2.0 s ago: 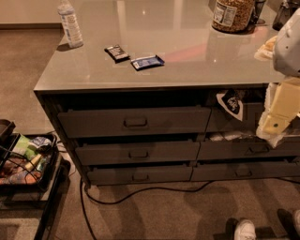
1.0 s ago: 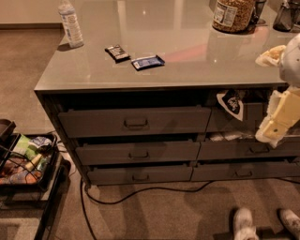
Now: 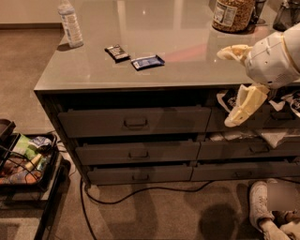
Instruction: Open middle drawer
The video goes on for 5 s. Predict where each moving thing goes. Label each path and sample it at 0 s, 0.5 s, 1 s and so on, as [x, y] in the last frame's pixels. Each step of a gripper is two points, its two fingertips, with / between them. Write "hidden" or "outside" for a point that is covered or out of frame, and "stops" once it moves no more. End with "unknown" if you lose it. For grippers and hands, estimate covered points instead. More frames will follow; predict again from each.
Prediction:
robot gripper: [218, 55]/[227, 124] [206, 61]/[220, 129] [186, 86]/[206, 148] [180, 104]/[198, 160] [173, 114]/[187, 171] [164, 129]/[171, 183] [154, 140]/[158, 188] [156, 140]/[159, 188] [164, 140]/[165, 185] [169, 141]/[169, 183] [169, 140]/[169, 183]

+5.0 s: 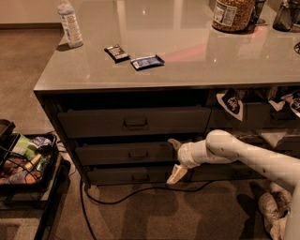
robot gripper: [169, 140]/[169, 183] [171, 138]/[170, 179] [172, 136]/[169, 175] [173, 135]/[167, 171] [173, 135]/[165, 171] [172, 136]/[165, 172] [171, 137]/[164, 173] [170, 136]/[165, 172] [170, 135]/[165, 171] [169, 137]/[165, 169] [168, 138]/[164, 168]

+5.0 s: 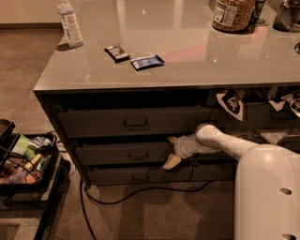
gray drawer with metal handle: [138, 152] [138, 152] [138, 152] [138, 152] [138, 152] [138, 152] [138, 153] [138, 154] [138, 154] [138, 156] [138, 158]
robot gripper: [168, 138]/[164, 168] [167, 139]/[163, 162] [166, 140]/[163, 156] [166, 140]/[163, 154] [166, 140]/[164, 152] [166, 140]/[164, 151] [166, 141]/[165, 151] [165, 144]/[165, 152] [165, 146]/[165, 152] [164, 150]/[165, 155] [165, 152]/[165, 158]

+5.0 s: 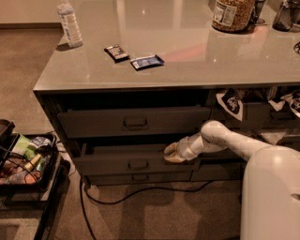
gray drawer with metal handle: [138, 158] [138, 160] [138, 162] [138, 164] [138, 165] [138, 167] [138, 169] [138, 171] stops
robot gripper: [165, 152]/[165, 158] [165, 157]/[165, 162] [165, 161]/[165, 166] [165, 164]/[165, 170] [165, 167]/[165, 172] [164, 170]/[165, 178] [161, 174]/[165, 190] [161, 164]/[170, 199] [166, 157]/[170, 195] [172, 149]/[169, 190] [177, 141]/[169, 183]

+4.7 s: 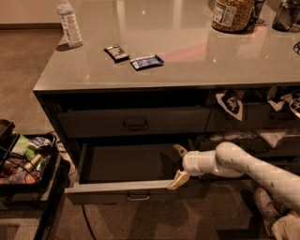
robot gripper: [174, 146]/[169, 188] [178, 138]/[169, 180] [179, 136]/[169, 177] [174, 143]/[168, 168] [171, 150]/[168, 160] [169, 155]/[168, 158] [165, 159]/[165, 162] [159, 169]/[159, 171] [155, 173]/[155, 176] [151, 178]/[152, 181] [153, 181]/[154, 184]

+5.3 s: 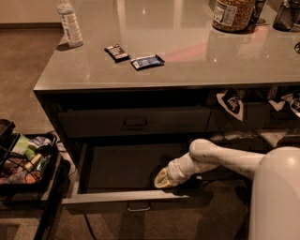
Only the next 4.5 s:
gray drawer with metal handle: [138, 178] [138, 181] [138, 185] [138, 190] stops
robot gripper: [155, 184]/[157, 187] [157, 189]/[159, 192] [159, 198]/[161, 201] [161, 207]/[163, 210] [161, 208]/[163, 211] [163, 202]/[165, 205] [169, 189]/[170, 193] [170, 183]/[170, 186] [184, 192]/[183, 195] [190, 195]/[189, 197]

